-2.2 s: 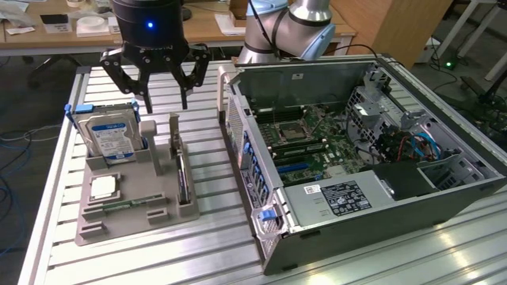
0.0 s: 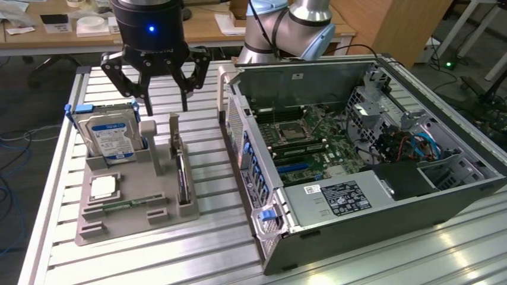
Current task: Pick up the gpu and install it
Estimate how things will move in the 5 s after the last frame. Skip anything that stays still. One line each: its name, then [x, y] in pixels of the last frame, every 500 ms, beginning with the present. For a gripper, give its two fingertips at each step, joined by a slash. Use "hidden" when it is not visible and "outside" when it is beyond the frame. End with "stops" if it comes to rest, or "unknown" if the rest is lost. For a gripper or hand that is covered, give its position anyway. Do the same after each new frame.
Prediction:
gripper: [183, 108]/[152, 112] [183, 109]/[152, 112] [183, 109]/[152, 113] [183, 110]/[152, 113] [183, 111]/[152, 116] [184, 114]/[152, 118] [184, 116]/[152, 120] [184, 117]/[152, 122] stops

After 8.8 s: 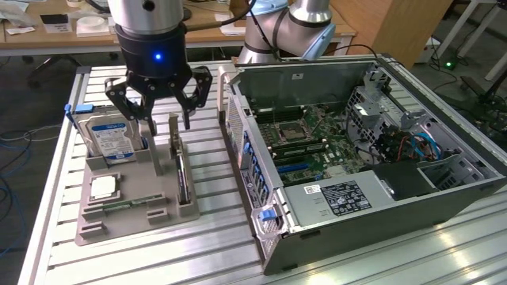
gripper: [185, 126]/[154, 132] [185, 127]/[154, 133] [185, 128]/[154, 134] [185, 129]/[155, 135] [185, 130]/[155, 136] [185, 131]/[155, 137] [186, 133]/[155, 139] [186, 135]/[156, 141] stops

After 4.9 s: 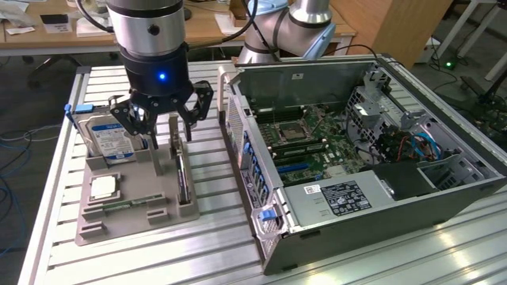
gripper: [186, 138]/[156, 144] [187, 140]/[157, 147] [187, 143]/[158, 149] [188, 143]/[158, 149] [188, 143]/[159, 150] [188, 146]/[160, 152] [189, 149]/[161, 155] [190, 151]/[162, 157] [191, 152]/[163, 158] [191, 154]/[163, 159] [192, 156]/[164, 160]

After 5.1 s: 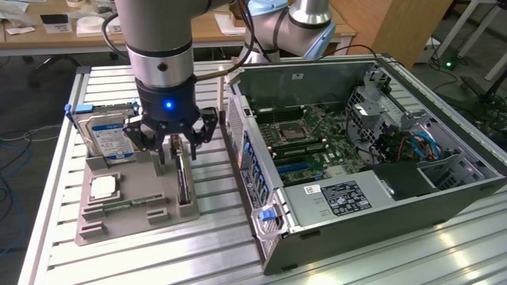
gripper: [192, 156]/[164, 160] [192, 158]/[164, 162] [197, 158]/[160, 162] [198, 160]/[160, 165] [198, 161]/[160, 166] [198, 160]/[161, 166] [198, 163]/[161, 168] [197, 165]/[161, 171] stops

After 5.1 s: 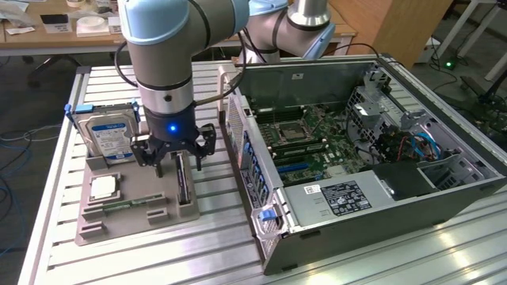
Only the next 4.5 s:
gripper: [197, 168]/[162, 174] [197, 170]/[162, 175] [197, 171]/[163, 177] [195, 173]/[165, 178] [193, 173]/[167, 178] [190, 175]/[170, 178] stops

